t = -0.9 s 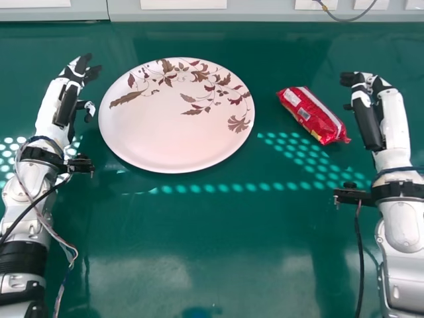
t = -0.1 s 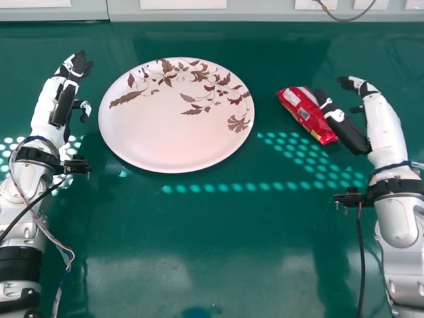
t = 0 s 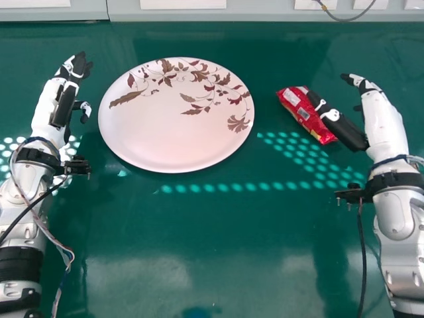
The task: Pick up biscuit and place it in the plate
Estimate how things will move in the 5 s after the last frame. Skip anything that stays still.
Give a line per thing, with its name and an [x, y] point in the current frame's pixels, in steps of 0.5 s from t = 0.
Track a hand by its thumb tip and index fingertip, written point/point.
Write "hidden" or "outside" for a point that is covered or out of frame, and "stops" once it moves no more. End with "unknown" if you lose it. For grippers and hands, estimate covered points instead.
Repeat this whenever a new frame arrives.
red biscuit packet: [313, 115] [313, 115] [313, 115] [311, 112] [312, 112] [314, 112] [319, 111] [316, 100] [307, 67] [256, 39] [200, 43]
left robot hand: [80, 55]/[83, 53] [81, 54]/[85, 51] [83, 51]/[85, 48] [81, 50]/[85, 46] [79, 44]/[83, 37] [77, 40]/[81, 31] [75, 39]/[79, 30] [74, 38]/[78, 29] [73, 42]/[76, 32] [74, 41]/[77, 32] [74, 38]/[77, 28]
right robot hand: [308, 93]/[341, 76] [299, 94]/[335, 76] [287, 101]/[320, 84] [286, 111]/[317, 90] [288, 117]/[319, 92] [291, 119]/[321, 93] [299, 117]/[324, 93] [296, 104]/[323, 79] [283, 71]/[315, 41] [232, 46]/[262, 11] [177, 52]/[202, 18]

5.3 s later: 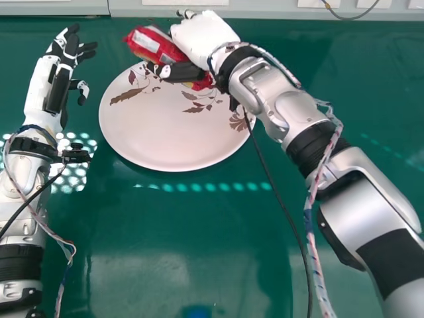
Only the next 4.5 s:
red biscuit packet: [170, 57] [180, 75] [184, 78] [186, 83] [188, 97] stops
left robot hand: [74, 36]/[78, 25] [74, 36]/[78, 26] [74, 36]/[78, 26] [73, 35]/[78, 25] [73, 34]/[76, 24] [74, 35]/[85, 30] [76, 35]/[92, 35] [78, 37]/[97, 39] [79, 38]/[102, 43] [83, 39]/[101, 38]
right robot hand: [147, 65]/[170, 34] [162, 84]/[180, 54] [165, 86]/[184, 56] [167, 92]/[185, 59] [174, 110]/[188, 64] [170, 84]/[188, 33] [213, 33]/[249, 5] [280, 28]/[294, 16] [350, 34]/[331, 37] [366, 37]/[341, 32]

